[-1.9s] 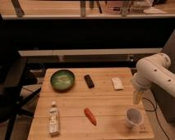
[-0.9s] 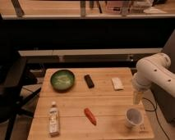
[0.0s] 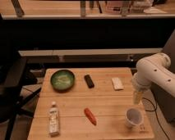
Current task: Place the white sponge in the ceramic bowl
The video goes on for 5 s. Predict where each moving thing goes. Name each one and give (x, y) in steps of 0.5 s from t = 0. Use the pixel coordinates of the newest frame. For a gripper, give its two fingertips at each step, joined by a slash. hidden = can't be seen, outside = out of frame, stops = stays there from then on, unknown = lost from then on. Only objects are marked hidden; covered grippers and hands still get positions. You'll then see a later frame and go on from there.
robot's right gripper: (135, 101)/(130, 81) (134, 97)/(128, 78) (133, 94)/(126, 76) (132, 92)/(125, 75) (132, 91)/(124, 74) (132, 90)/(123, 74) (131, 90)/(122, 74) (131, 89)/(121, 74) (131, 89)/(121, 75) (130, 90)/(120, 76) (130, 90)/(120, 77)

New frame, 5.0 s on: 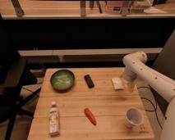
white sponge: (118, 84) (118, 84) (118, 84) (118, 84) (118, 84) (118, 84) (118, 84) (118, 84) (119, 86) (120, 88) (121, 89)
robot's right gripper: (130, 90)/(120, 77) (130, 91)/(120, 78) (130, 92)/(119, 79) (130, 93)/(119, 80) (130, 94)/(119, 81) (130, 94)/(119, 82) (130, 95)/(119, 82) (130, 95)/(119, 83) (129, 94)/(119, 84) (128, 93)/(120, 85) (125, 90)/(124, 88)

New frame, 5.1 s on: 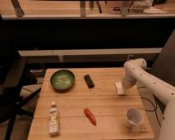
robot's right gripper: (124, 89)/(123, 88) (120, 86)/(119, 85) (124, 90)/(115, 82) (123, 91)/(110, 80) (124, 92)/(111, 81) (125, 92)/(112, 81) (125, 93)/(112, 82) (124, 94)/(112, 83) (125, 95)/(113, 84) stops

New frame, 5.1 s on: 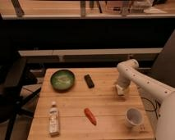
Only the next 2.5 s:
robot's right gripper: (126, 96)/(113, 84) (126, 96)/(114, 85) (124, 95)/(115, 87) (122, 92)/(119, 90) (117, 88)/(116, 87) (112, 86)/(109, 85)

